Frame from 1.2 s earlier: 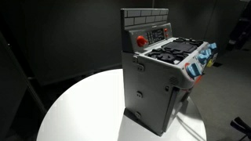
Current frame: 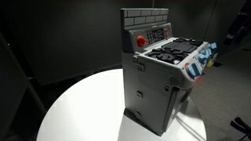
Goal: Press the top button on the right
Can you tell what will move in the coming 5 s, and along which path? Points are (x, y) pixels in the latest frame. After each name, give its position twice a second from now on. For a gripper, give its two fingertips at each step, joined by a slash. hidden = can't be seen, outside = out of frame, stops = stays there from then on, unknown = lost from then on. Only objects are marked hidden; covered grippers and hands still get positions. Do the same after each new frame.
black robot gripper: (226, 44)/(235, 45) (209, 36)/(219, 37) (192, 28)/(203, 29) (181, 26)/(193, 27) (174, 28)/(186, 29) (170, 31)/(183, 31) (167, 32)/(180, 32) (171, 31)/(183, 31) (182, 27)/(195, 28) (201, 23)/(213, 23) (214, 22)/(226, 21)

